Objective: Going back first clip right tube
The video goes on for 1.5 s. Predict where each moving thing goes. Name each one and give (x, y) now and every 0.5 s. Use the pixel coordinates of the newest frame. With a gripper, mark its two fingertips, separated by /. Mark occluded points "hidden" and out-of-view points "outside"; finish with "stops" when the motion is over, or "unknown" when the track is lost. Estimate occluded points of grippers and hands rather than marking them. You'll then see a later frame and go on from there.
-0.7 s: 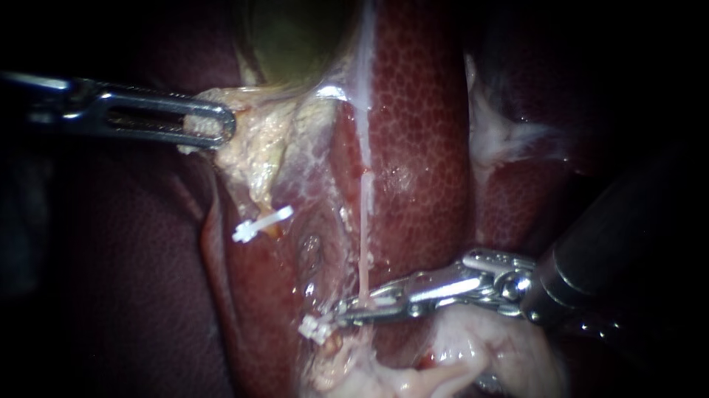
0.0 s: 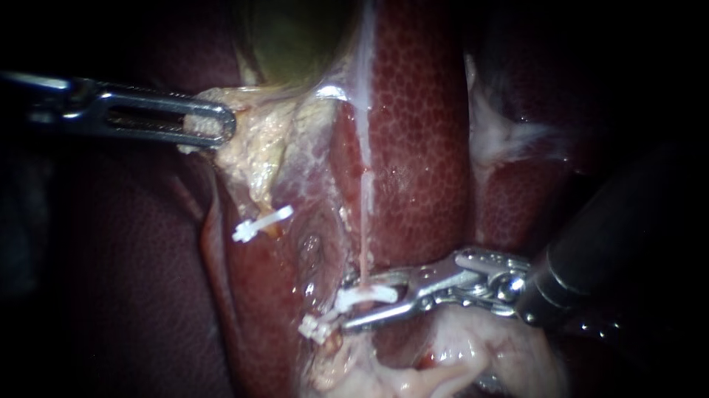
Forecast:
right gripper: (347, 283)/(343, 326) (374, 261)/(378, 313) (400, 225)/(404, 285) (421, 197)/(424, 262)

